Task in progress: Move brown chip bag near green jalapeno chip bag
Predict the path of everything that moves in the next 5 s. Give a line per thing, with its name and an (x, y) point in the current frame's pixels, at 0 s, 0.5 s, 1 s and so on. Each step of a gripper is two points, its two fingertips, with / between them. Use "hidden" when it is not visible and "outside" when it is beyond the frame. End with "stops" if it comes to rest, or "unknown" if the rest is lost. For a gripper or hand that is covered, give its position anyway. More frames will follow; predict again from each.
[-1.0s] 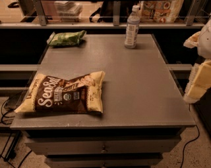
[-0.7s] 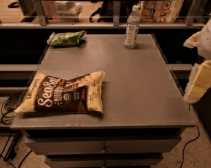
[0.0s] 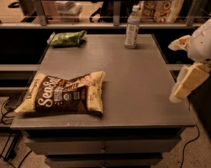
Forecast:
brown chip bag: (64, 94) (64, 94) (64, 94) (64, 94) (64, 94) (62, 95) (53, 98) (53, 94) (59, 89) (70, 76) (76, 59)
robot gripper: (173, 99)/(169, 47) (148, 97)/(146, 48) (134, 96)/(131, 49) (119, 101)/(119, 56) (102, 105)/(104, 63) (88, 106)/(92, 70) (75, 103)/(80, 77) (75, 94)/(78, 80) (79, 84)/(80, 79) (88, 71)/(90, 66) (94, 55)/(95, 50)

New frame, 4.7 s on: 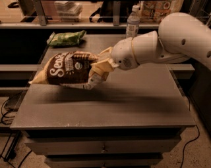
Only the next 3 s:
brown chip bag: (73, 70) (78, 54) (82, 48) (87, 49) (89, 49) (90, 49) (90, 52)
robot gripper: (91, 66)/(93, 61) (95, 49)/(96, 45) (97, 45)/(98, 40) (98, 45)/(99, 41) (100, 46)/(101, 41) (100, 48)/(105, 39) (96, 54)/(112, 33)

